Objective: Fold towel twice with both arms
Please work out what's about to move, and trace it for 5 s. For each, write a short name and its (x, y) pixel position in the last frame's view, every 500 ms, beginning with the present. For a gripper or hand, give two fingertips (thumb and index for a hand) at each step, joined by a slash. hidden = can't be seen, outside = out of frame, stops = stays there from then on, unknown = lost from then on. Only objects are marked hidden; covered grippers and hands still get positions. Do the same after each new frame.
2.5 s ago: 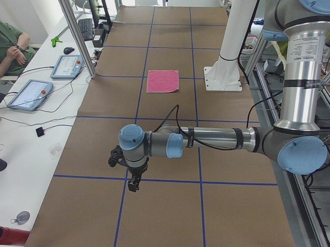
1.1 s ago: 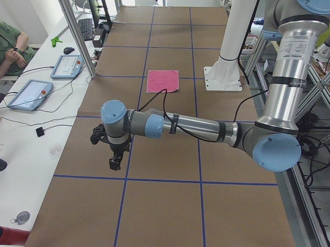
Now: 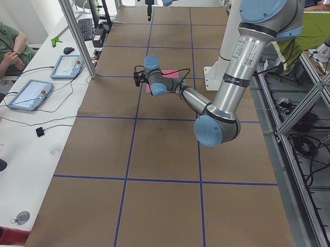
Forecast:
hand on the left: (15, 54)/(19, 57) (15, 54)/(19, 57) (15, 54)/(19, 57) (15, 54)/(19, 57) (14, 48)/(18, 52) (14, 43)/(17, 47) (13, 38)/(16, 42) outside outside outside outside
hand on the right: (16, 65)/(21, 70) (16, 65)/(21, 70) (16, 65)/(21, 70) (16, 65)/(21, 70) (16, 60)/(21, 66) (16, 56)/(21, 61) (15, 51)/(21, 56) outside outside outside outside
robot's left gripper: (153, 93)/(151, 81) (165, 90)/(162, 79) (170, 89)/(167, 78) (171, 89)/(169, 79) (175, 91)/(172, 80) stops
robot's right gripper: (150, 21)/(151, 19) (153, 38)/(156, 36) (161, 50)/(164, 48) (170, 61)/(173, 58) (172, 63)/(175, 60) (175, 67)/(178, 64) (175, 70)/(178, 67) (175, 72)/(177, 68) stops

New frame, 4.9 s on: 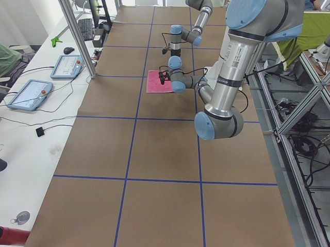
hand on the right: outside outside (2, 48)/(4, 52) (5, 57)/(9, 61) outside outside outside outside outside outside outside
robot's left gripper: (175, 89)/(173, 79) (176, 89)/(173, 79) (176, 89)/(173, 79) (176, 89)/(173, 79) (176, 89)/(173, 79) (176, 89)/(173, 79) (177, 90)/(175, 80) (178, 90)/(176, 83) (177, 87)/(177, 87) (177, 83)/(177, 83) (172, 79)/(172, 79)
robot's right gripper: (175, 73)/(177, 70) (175, 73)/(177, 70) (175, 73)/(177, 70) (176, 72)/(176, 72) (176, 72)/(176, 72) (176, 71)/(176, 71) (176, 71)/(176, 71) (176, 71)/(176, 71) (176, 71)/(176, 71) (175, 69)/(175, 69) (171, 64)/(171, 64)

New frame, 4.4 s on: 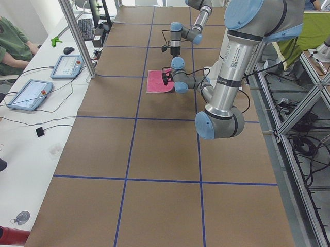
pink and gray towel: (162, 81) (161, 80) (159, 80) (157, 80) stops
robot's left gripper: (177, 85)/(177, 85) (174, 80)/(174, 80) (167, 78)/(167, 78) (165, 80)/(165, 80) (165, 80)/(165, 80) (164, 81)/(164, 81) (160, 82)/(160, 81) (159, 83)/(159, 83) (159, 83)/(159, 83) (161, 87)/(157, 78) (161, 87)/(157, 77)
robot's right gripper: (175, 70)/(175, 70) (172, 65)/(172, 65) (167, 62)/(167, 61) (162, 63)/(162, 63) (158, 65)/(158, 65) (156, 66)/(156, 66) (155, 67)/(155, 67) (154, 68)/(154, 67) (154, 67)/(154, 67) (152, 68)/(156, 66) (152, 67)/(156, 64)

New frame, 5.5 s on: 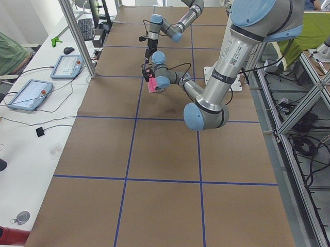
robot's left gripper: (160, 86)/(155, 76) (159, 86)/(155, 77) (158, 88)/(154, 78) (158, 84)/(154, 74) (158, 82)/(153, 72) (157, 81)/(152, 72) (154, 80)/(149, 71) (153, 79)/(149, 70) (151, 78)/(147, 68) (149, 77)/(145, 68) (147, 78)/(143, 68)
robot's right gripper: (148, 63)/(153, 60) (146, 59)/(151, 57) (146, 59)/(151, 56) (145, 58)/(150, 56) (146, 57)/(151, 55) (146, 57)/(151, 55) (146, 57)/(150, 54) stops

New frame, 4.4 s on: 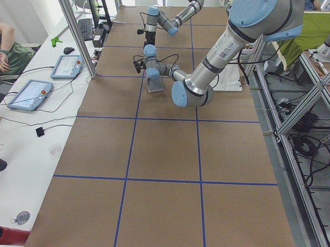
pink and gray towel: (155, 81) (155, 81) (155, 81) (155, 81) (155, 81) (155, 81) (155, 81) (154, 80) (154, 79) (153, 77) (152, 74)
robot's left gripper: (150, 77)/(145, 67) (147, 78)/(143, 68) (145, 76)/(141, 66) (137, 73)/(133, 63) (131, 72)/(126, 61) (130, 73)/(125, 62) stops
robot's right gripper: (147, 55)/(151, 53) (147, 54)/(151, 52) (148, 55)/(152, 52) (153, 60)/(157, 57) (154, 65)/(159, 61) (153, 68)/(158, 64) (154, 70)/(159, 66) (156, 70)/(158, 68) (156, 68)/(156, 68) (153, 62)/(153, 61) (149, 60)/(149, 60)

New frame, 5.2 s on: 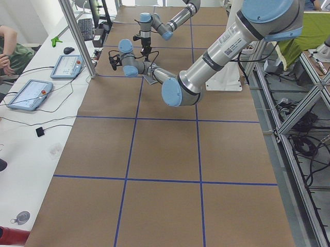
pink and gray towel: (152, 73) (155, 73) (157, 72) (160, 72) (165, 74) (169, 76) (172, 78) stops
robot's left gripper: (129, 75)/(124, 64) (129, 75)/(124, 65) (129, 76)/(124, 65) (128, 76)/(124, 65) (127, 76)/(123, 66) (127, 77)/(123, 66) (127, 77)/(123, 66) (133, 80)/(129, 69) (152, 82)/(146, 71) (176, 80)/(169, 71) (187, 84)/(180, 75)
robot's right gripper: (146, 60)/(147, 60) (145, 56)/(145, 56) (157, 56)/(157, 56) (172, 62)/(172, 62) (182, 67)/(182, 67) (181, 71)/(181, 70) (178, 72)/(180, 71) (166, 65)/(172, 62) (148, 48)/(154, 46) (143, 37)/(147, 35) (142, 36)/(147, 34)

